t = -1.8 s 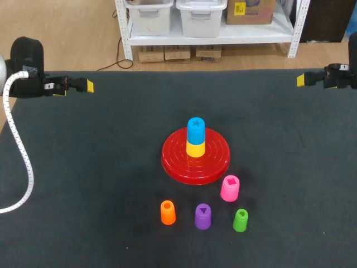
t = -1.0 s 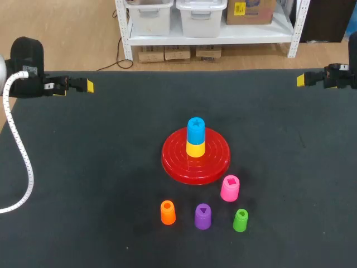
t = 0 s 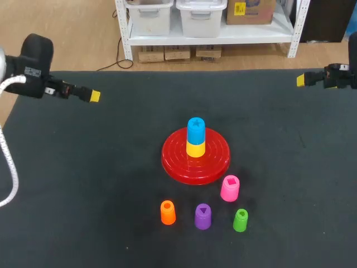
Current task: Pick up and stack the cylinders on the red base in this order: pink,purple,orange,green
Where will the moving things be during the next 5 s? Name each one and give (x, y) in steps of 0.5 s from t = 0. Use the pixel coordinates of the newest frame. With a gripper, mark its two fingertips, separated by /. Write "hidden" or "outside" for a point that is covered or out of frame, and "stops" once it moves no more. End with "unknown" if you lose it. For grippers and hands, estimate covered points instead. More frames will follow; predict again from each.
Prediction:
robot's left gripper: (75, 90)/(97, 98) (88, 97)/(97, 118) (100, 100)/(98, 125) (102, 99)/(94, 123) (97, 100)/(91, 123) stops
robot's right gripper: (300, 83)/(325, 85) (300, 83)/(325, 85) (300, 83)/(325, 85) (300, 83)/(325, 85) (300, 83)/(325, 85) (300, 83)/(325, 85) (291, 87)/(316, 85) (260, 137)/(281, 118) (225, 178)/(246, 150) (221, 190)/(246, 166) (220, 190)/(246, 170)

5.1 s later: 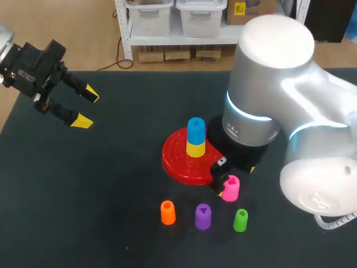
pink cylinder: (230, 188) (231, 188) (230, 189) (229, 178) (227, 120) (199, 107) (196, 112) (196, 117) (196, 117) (197, 117) hidden
robot's right gripper: (220, 191)/(246, 171) (228, 184)/(241, 174) (227, 187)/(238, 178) (225, 175)/(237, 167) (222, 117)/(235, 109) (194, 106)/(206, 98) (193, 111)/(204, 104) (191, 115)/(203, 107) (191, 115)/(204, 109) (191, 116)/(208, 108) (184, 128)/(216, 111)

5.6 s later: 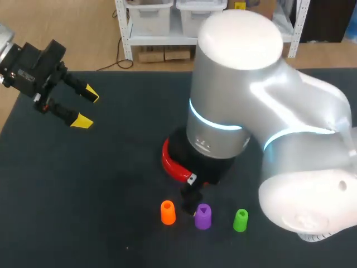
purple cylinder: (203, 217) (203, 217) (203, 216) (204, 216) (201, 162) (199, 108) (200, 104) (201, 99) (202, 95) (203, 94) (205, 96)
robot's right gripper: (192, 211)/(213, 181) (197, 219)/(214, 188) (199, 220)/(211, 196) (201, 214)/(207, 202) (196, 169)/(205, 160) (196, 102)/(208, 95) (199, 101)/(211, 95) (197, 96)/(208, 90) (198, 90)/(210, 83) (199, 91)/(211, 85) (201, 93)/(213, 87)

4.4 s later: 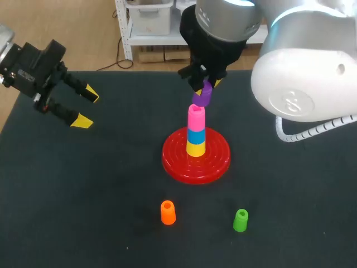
purple cylinder: (202, 93) (207, 95) (196, 100) (197, 101) (197, 101) (197, 102) (196, 102) hidden hidden hidden hidden
robot's right gripper: (199, 91)/(211, 85) (203, 92)/(215, 86) (191, 97)/(203, 91) (191, 95)/(203, 90) (192, 98)/(205, 93) (191, 99)/(204, 94) (173, 87)/(206, 67) (166, 166)/(188, 136) (170, 198)/(186, 163) (161, 200)/(177, 165) (168, 213)/(180, 181)

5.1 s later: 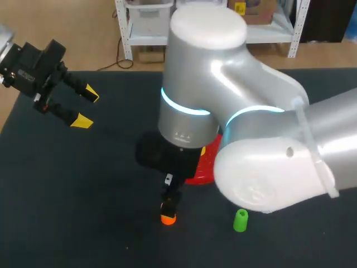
orange cylinder: (168, 213) (168, 213) (168, 213) (168, 213) (163, 185) (182, 112) (196, 96) (199, 85) (198, 82) (197, 86) (197, 86)
robot's right gripper: (169, 216)/(179, 183) (163, 227)/(173, 192) (162, 227)/(173, 193) (167, 214)/(171, 202) (163, 182)/(168, 172) (184, 105)/(192, 98) (203, 83)/(212, 78) (198, 76)/(206, 70) (198, 78)/(206, 72) (196, 84)/(204, 78) (190, 80)/(202, 72)

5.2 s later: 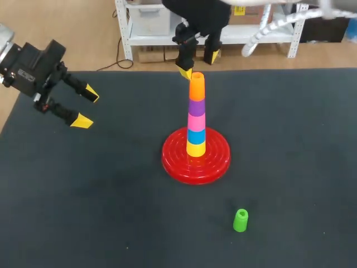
green cylinder: (240, 220) (240, 220) (240, 220) (240, 220) (240, 220) (241, 220) (239, 211) (230, 171) (219, 103) (207, 62) (199, 61)
robot's right gripper: (189, 77)/(209, 62) (207, 147)/(229, 122) (222, 205)/(242, 178) (226, 220)/(247, 194) (230, 225)/(252, 199) (237, 217)/(246, 206) (238, 216)/(244, 209) (228, 160)/(235, 154) (218, 73)/(224, 66) (200, 57)/(206, 50) (195, 56)/(201, 49)

